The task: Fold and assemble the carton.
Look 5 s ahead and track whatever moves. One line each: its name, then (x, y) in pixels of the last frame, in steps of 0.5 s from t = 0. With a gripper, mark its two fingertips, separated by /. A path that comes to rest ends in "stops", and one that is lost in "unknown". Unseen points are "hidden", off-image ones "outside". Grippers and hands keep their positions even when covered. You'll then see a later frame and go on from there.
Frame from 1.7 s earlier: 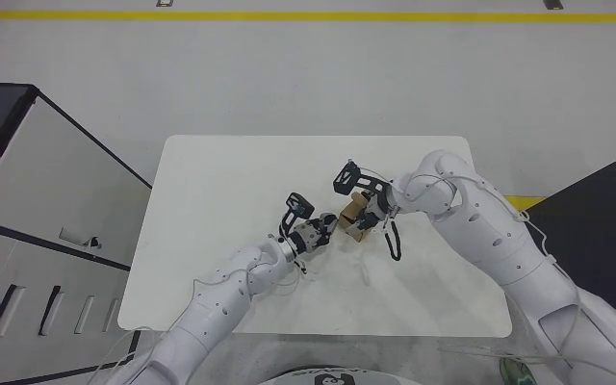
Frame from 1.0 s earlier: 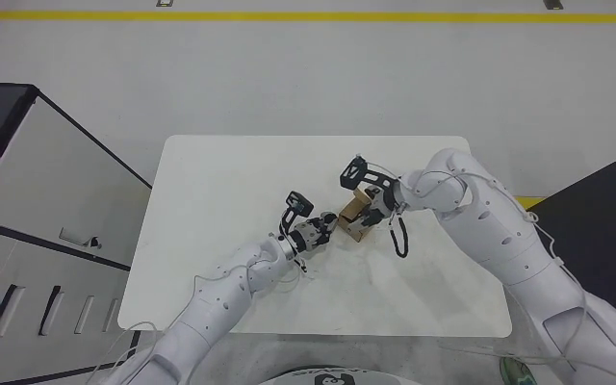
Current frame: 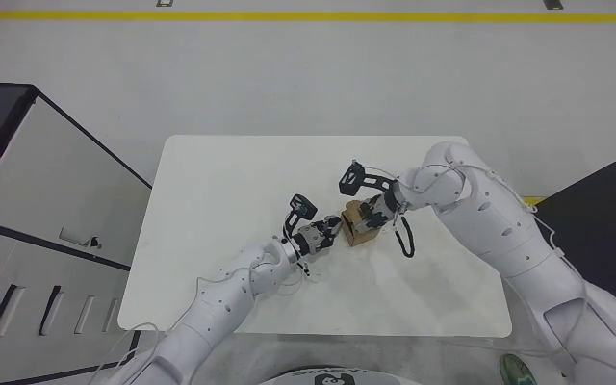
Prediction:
robot's right gripper: (357, 232)/(369, 210) (358, 225)/(371, 203) (357, 221)/(369, 206) (353, 217)/(368, 203) (358, 217)/(368, 207) (355, 218)/(374, 197) (357, 212)/(376, 196) (366, 202)/(381, 193) (362, 210)/(376, 199) (363, 204)/(378, 193) (368, 206)/(383, 196)

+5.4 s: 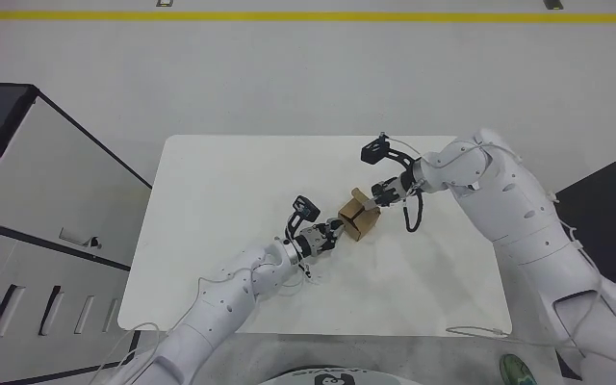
brown cardboard carton: (359, 216) (357, 216) (356, 215) (355, 214) (354, 214) (353, 212) (353, 210) (353, 208) (354, 206) stops
robot's right gripper: (364, 208)/(378, 197) (363, 208)/(375, 198) (362, 208)/(370, 199) (359, 210)/(366, 201) (356, 213)/(362, 203) (355, 215)/(360, 205) (354, 214)/(359, 206) (356, 210)/(359, 206) (357, 207)/(360, 203) stops

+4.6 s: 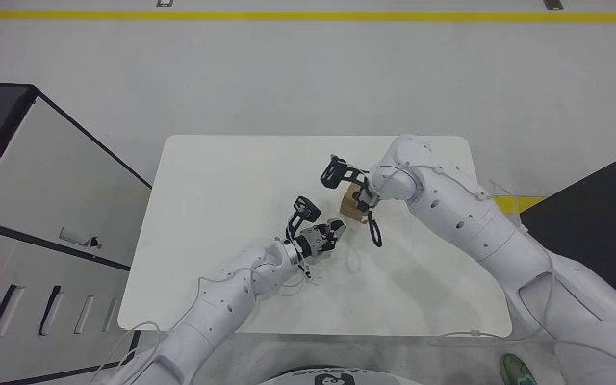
robot's right gripper: (361, 203)/(361, 203) (358, 204)/(363, 195) (361, 203)/(368, 190) (361, 203)/(367, 193) (360, 204)/(369, 187) (361, 203)/(370, 187) (363, 199)/(367, 192) (362, 202)/(366, 196) (359, 201)/(366, 191) (358, 193)/(358, 193) (357, 197)/(357, 197)

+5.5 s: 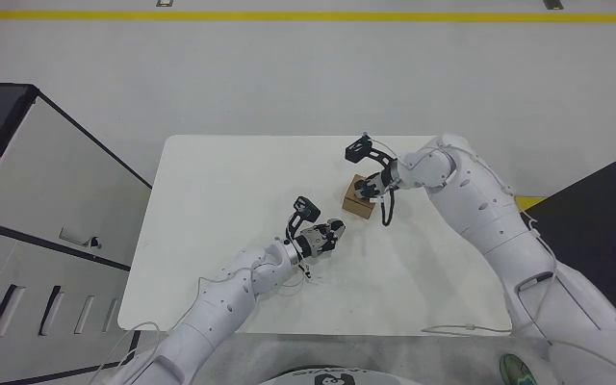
robot's left gripper: (345, 227)/(345, 227) (345, 227)/(345, 227) (345, 227)/(345, 227) (345, 227)/(345, 227) (345, 227)/(345, 227) (345, 227)/(345, 227) (345, 227)/(345, 227) (345, 227)/(345, 227) (345, 227)/(345, 227) (340, 222)/(351, 232) (337, 212)/(374, 242)
robot's right gripper: (357, 195)/(357, 194) (350, 193)/(350, 193) (350, 196)/(350, 196) (354, 194)/(354, 194) (355, 200)/(356, 200) (357, 195)/(357, 194) (361, 190)/(369, 183) (381, 187)/(389, 177) (462, 198)/(436, 198) (477, 202)/(446, 203) (477, 202)/(446, 203)

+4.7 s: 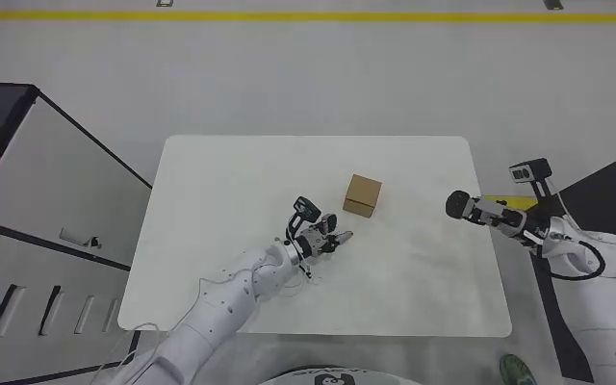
robot's left gripper: (335, 219)/(354, 236) (334, 210)/(377, 237) (335, 208)/(381, 233) (336, 204)/(385, 222) (333, 203)/(382, 219) (334, 200)/(383, 214) (335, 198)/(384, 210) (337, 197)/(384, 208) (342, 196)/(375, 203) (348, 191)/(381, 201) (354, 190)/(386, 209)

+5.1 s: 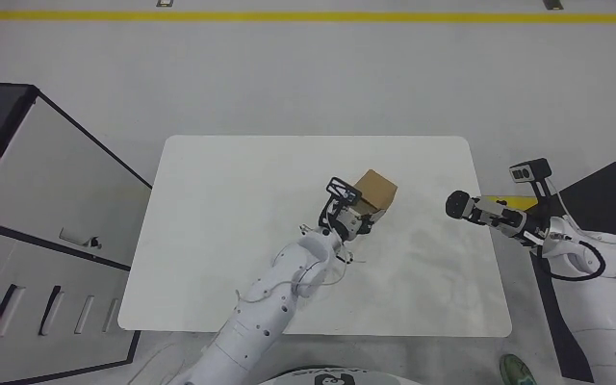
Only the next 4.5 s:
brown cardboard carton: (372, 195) (372, 199) (365, 193) (356, 185) (347, 176) (332, 166) (321, 156) (321, 144) (321, 133) (325, 135)
robot's left gripper: (352, 191)/(384, 211) (354, 196)/(385, 218) (333, 200)/(354, 228) (331, 196)/(350, 226) (334, 160)/(347, 201) (328, 160)/(341, 203) (303, 134)/(314, 182) (292, 119)/(297, 176) (305, 104)/(310, 169) (319, 111)/(314, 177)

